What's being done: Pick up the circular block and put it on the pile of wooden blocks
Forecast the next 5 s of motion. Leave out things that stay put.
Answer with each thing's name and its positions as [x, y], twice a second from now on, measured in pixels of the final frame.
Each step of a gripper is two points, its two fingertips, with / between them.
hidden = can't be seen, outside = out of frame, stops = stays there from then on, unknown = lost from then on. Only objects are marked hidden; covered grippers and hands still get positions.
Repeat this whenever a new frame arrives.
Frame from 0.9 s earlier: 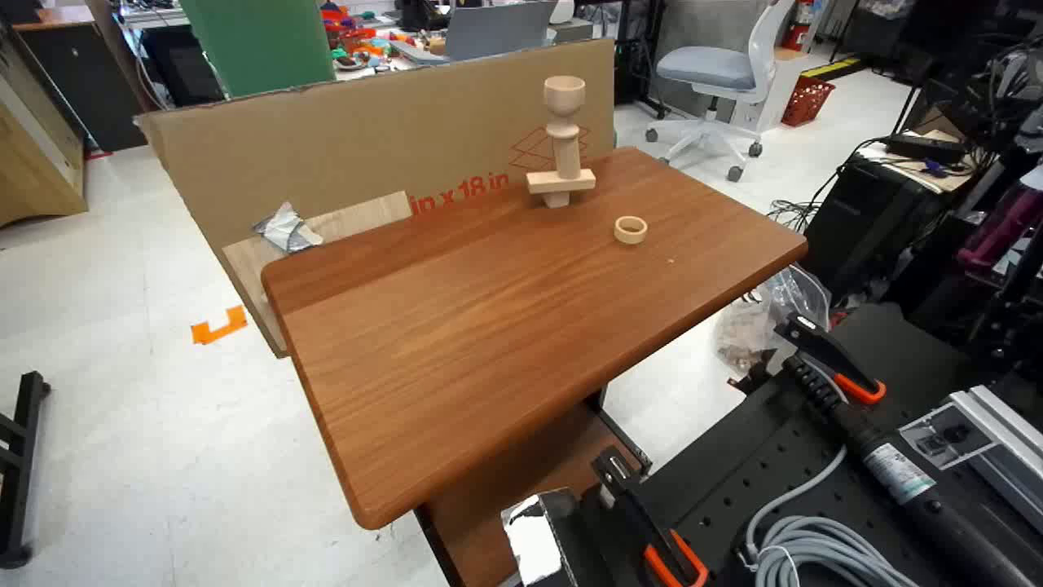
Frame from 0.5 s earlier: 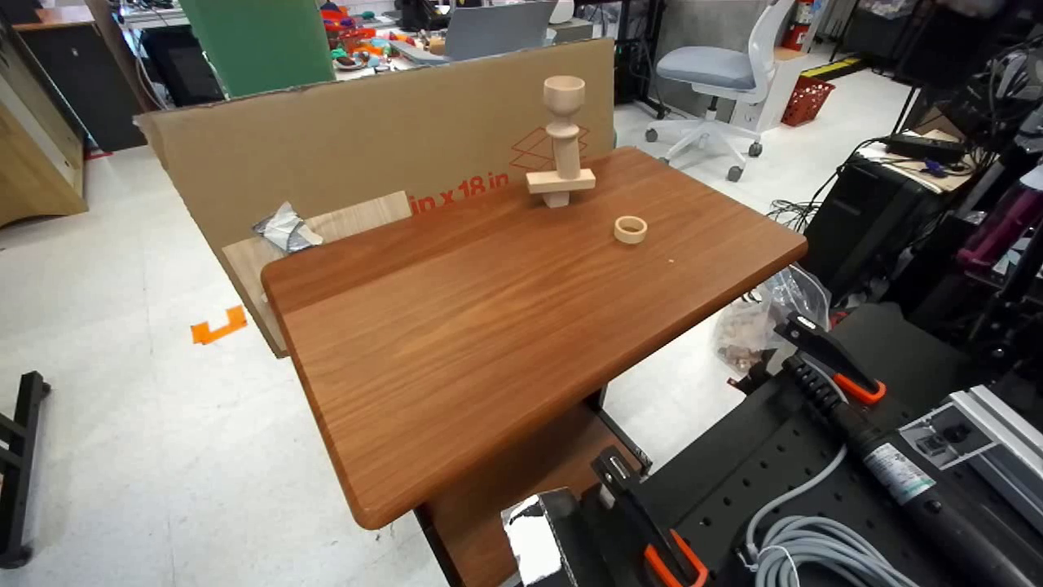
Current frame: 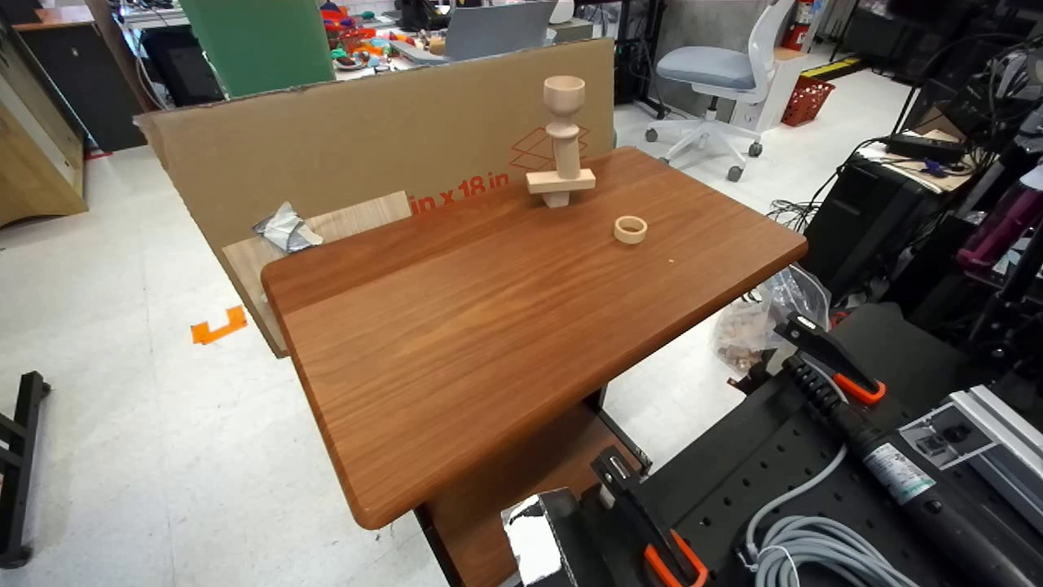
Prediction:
wooden ring block: [631, 230] [631, 230] [631, 230] [631, 230] [631, 230] [631, 230] [631, 230] [631, 217] [631, 153] [631, 88] [629, 26]
black robot gripper: outside [759, 24]/[854, 7] [704, 67]/[790, 49] [660, 123]/[735, 103] [641, 172]/[708, 150] [622, 222]/[682, 198] [612, 236]/[665, 215] [606, 228]/[653, 210] [605, 161]/[652, 145] [604, 95]/[651, 80] [603, 31]/[651, 20]

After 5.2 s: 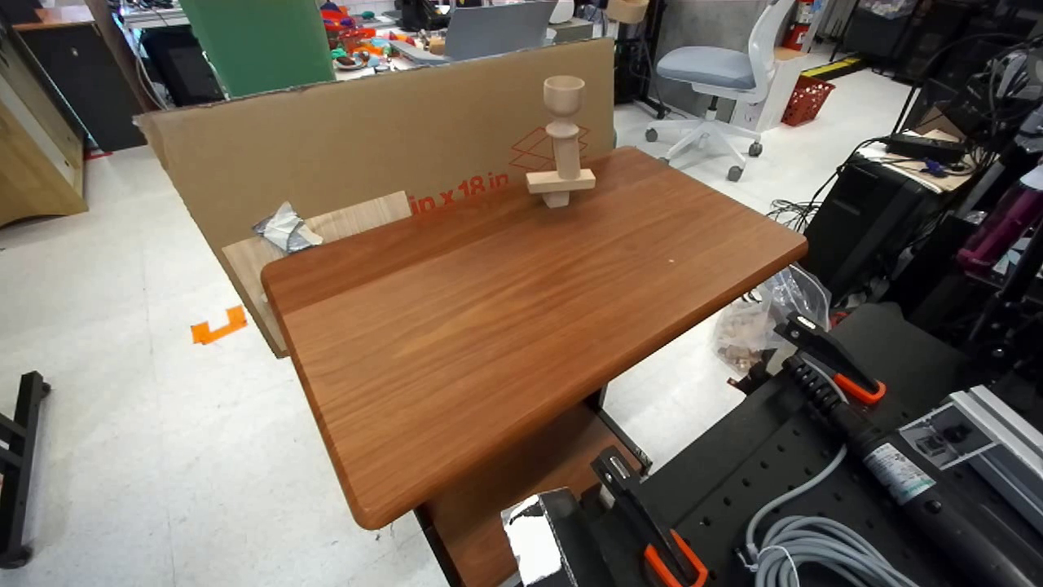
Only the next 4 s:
wooden ring block: [627, 5] [608, 4] [587, 42] [577, 54] [568, 65] [563, 71] stops
black robot gripper: [603, 10]/[652, 0] [584, 9]/[632, 5] [564, 47]/[608, 49] [555, 58]/[598, 60] [546, 69]/[588, 71] [542, 74]/[583, 76] [538, 71]/[584, 73] [528, 58]/[592, 59] [518, 46]/[600, 47]

